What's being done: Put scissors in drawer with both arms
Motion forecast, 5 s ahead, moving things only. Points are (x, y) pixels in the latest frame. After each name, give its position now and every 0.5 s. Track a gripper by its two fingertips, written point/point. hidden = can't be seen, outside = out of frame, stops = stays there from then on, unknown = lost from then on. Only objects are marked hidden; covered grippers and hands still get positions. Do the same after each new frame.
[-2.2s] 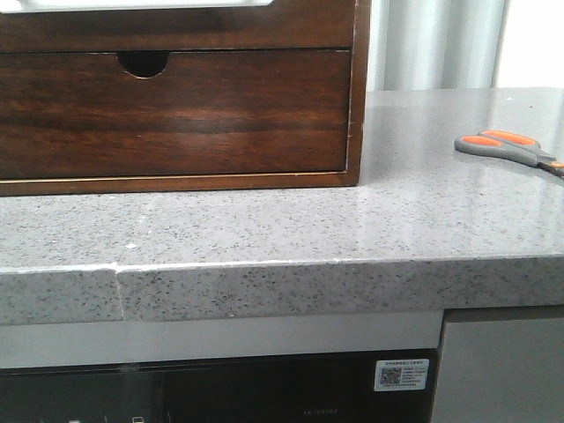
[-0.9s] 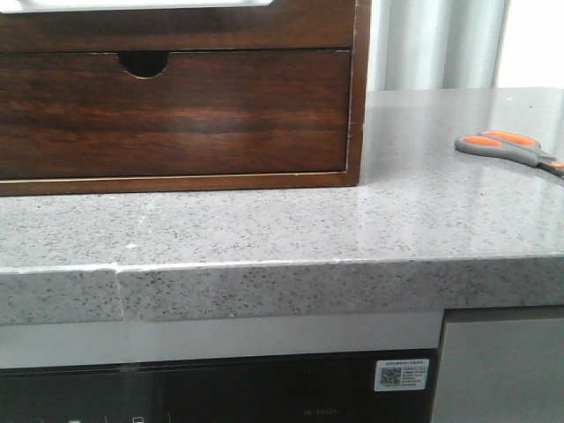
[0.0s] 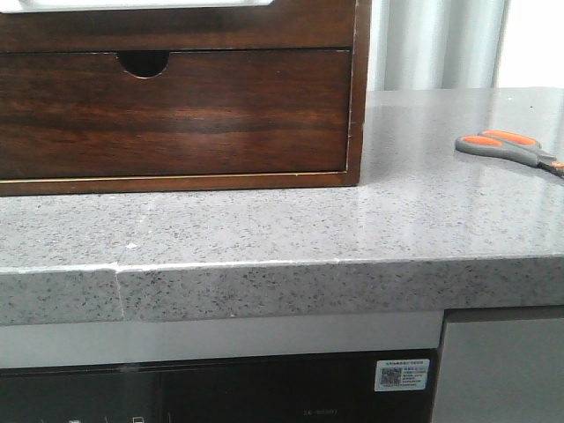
left gripper: outside outside outside outside outside outside (66, 11)/(63, 0) (92, 24)/(87, 0) (100, 28)/(96, 0) (95, 4)/(93, 0) (89, 4)/(87, 0)

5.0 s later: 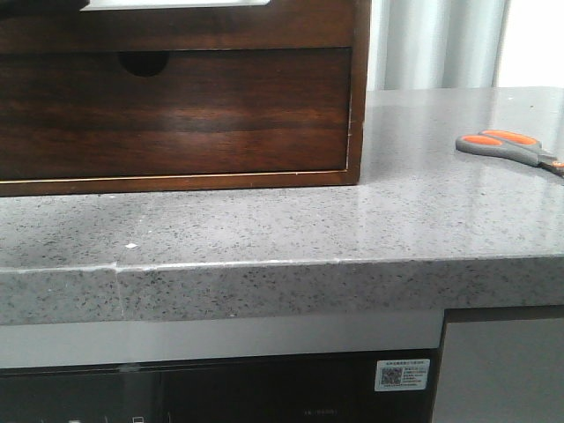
wooden drawer with white handle: (176, 24) (180, 26) (183, 28) (185, 30) (187, 33) stops
right gripper: outside outside outside outside outside outside outside outside (525, 97)/(562, 95) (523, 113)/(562, 109) (517, 140)/(562, 132)

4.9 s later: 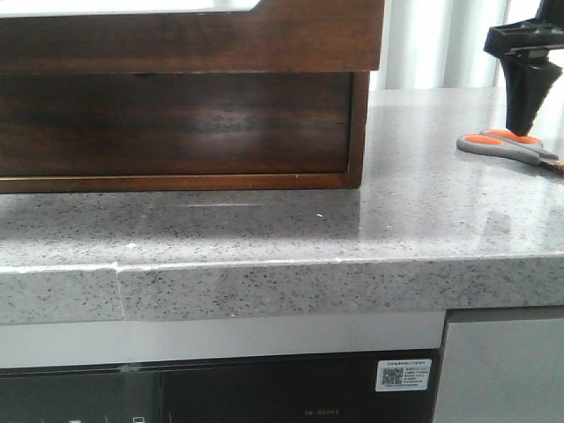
right gripper: (519, 135)/(562, 128) (513, 156)/(562, 147) (511, 174)/(562, 163) outside outside outside outside outside outside outside outside

